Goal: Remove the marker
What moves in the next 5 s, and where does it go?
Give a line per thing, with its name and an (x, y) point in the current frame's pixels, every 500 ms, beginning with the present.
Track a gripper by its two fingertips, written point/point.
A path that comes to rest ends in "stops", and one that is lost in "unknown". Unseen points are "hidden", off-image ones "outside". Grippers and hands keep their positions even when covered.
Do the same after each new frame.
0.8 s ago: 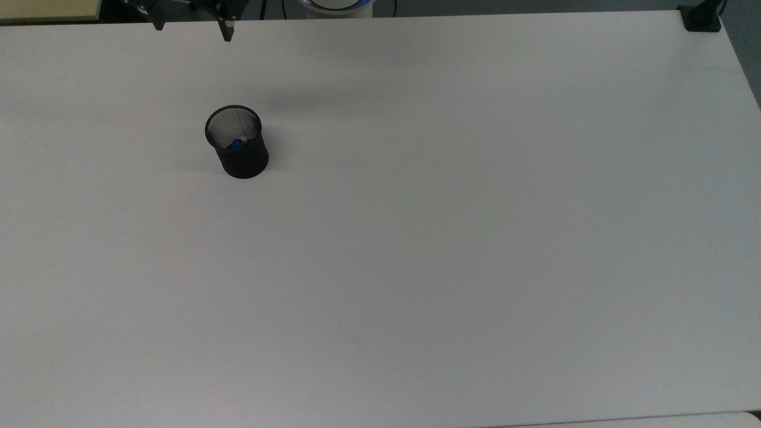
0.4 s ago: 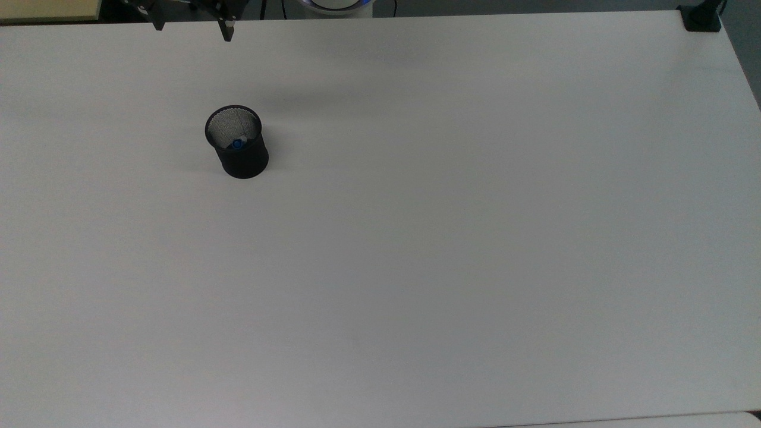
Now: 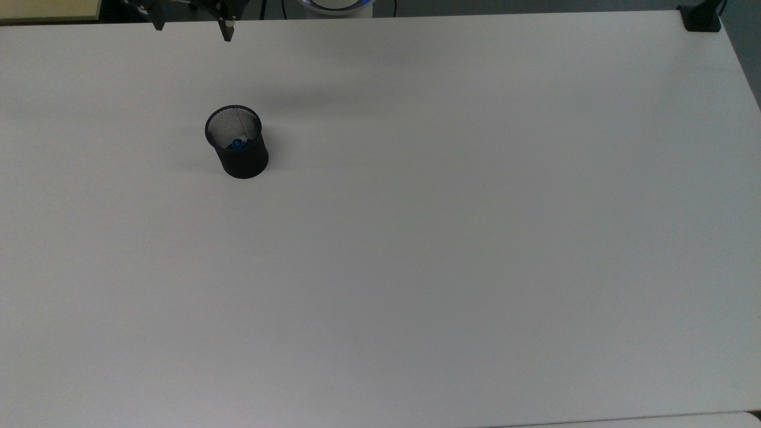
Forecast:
gripper: (165, 25)/(227, 36) (165, 25)/(227, 36) (168, 30)/(229, 40) (190, 63)/(249, 70) (219, 111)/(273, 115) (234, 122)/(272, 123) (231, 134)/(266, 135) (229, 143)/(264, 144) (237, 145)/(252, 145) (237, 145)/(248, 145) (218, 142)/(228, 142)

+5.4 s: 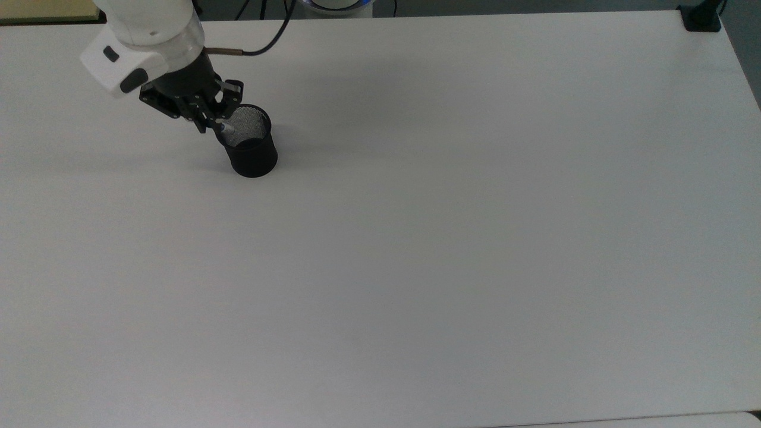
blue and white marker: (218, 124) (215, 89) (240, 79) (272, 87) hidden hidden (325, 128) (318, 128) stops
gripper: (206, 127)/(217, 127) (183, 82)/(194, 82) (226, 76)/(237, 75) (286, 105)/(296, 103) (315, 110)/(324, 108) (322, 134)/(336, 132) (314, 143)/(342, 140) (273, 128)/(328, 132) (203, 73)/(264, 84) (180, 53)/(240, 65) (180, 44)/(240, 58)

